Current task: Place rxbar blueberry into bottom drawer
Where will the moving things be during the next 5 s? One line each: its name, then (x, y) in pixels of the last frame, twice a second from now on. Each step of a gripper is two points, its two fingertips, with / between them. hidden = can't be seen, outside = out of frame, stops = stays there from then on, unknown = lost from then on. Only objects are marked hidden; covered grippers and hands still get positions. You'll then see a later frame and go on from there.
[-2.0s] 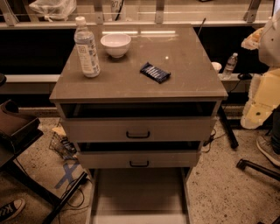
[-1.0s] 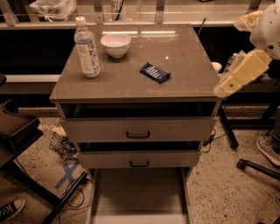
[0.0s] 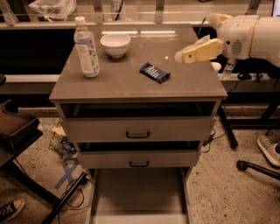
dark blue rxbar blueberry bar: (155, 73) (155, 73) (155, 73) (155, 73) (155, 73) (155, 73) (155, 73) (154, 74) (150, 78) (168, 74) (188, 72)
robot gripper with yellow fingers: (177, 57)/(209, 18) (168, 61)/(199, 23) (155, 71)/(183, 32) (145, 81)/(171, 44) (140, 91)/(167, 59) (139, 89)/(165, 58) (139, 88)/(161, 63) (139, 84)/(154, 67) (140, 79)/(146, 71) (156, 75)/(164, 66) (175, 73)/(184, 61)

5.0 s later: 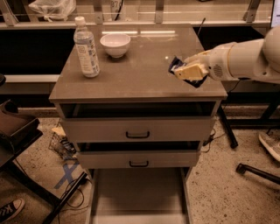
dark blue rxbar blueberry bar: (188, 72) (190, 96) (183, 136) (182, 137) (178, 149) (175, 165) (173, 179) (170, 180) (160, 183) (150, 189) (145, 194)
robot gripper with yellow fingers: (175, 73)/(184, 61) (178, 97)/(188, 85) (171, 136)/(181, 124) (170, 137)/(179, 126) (168, 149)/(177, 139) (167, 166)/(175, 156) (166, 180)/(174, 171) (162, 181)/(170, 172) (153, 183)/(160, 174) (142, 190)/(150, 181) (139, 196)/(145, 186)

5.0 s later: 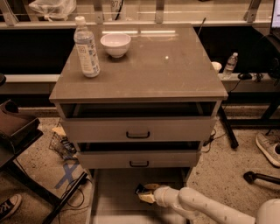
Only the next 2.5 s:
dark blue rxbar blueberry bar: (145, 194) (146, 193) (146, 192) (146, 191) (143, 190) (141, 190)
robot gripper with yellow fingers: (139, 196)/(145, 186) (141, 195)/(147, 186) (140, 195)/(147, 184) (138, 196)/(149, 182) (136, 201)/(154, 180) (135, 203)/(157, 179)

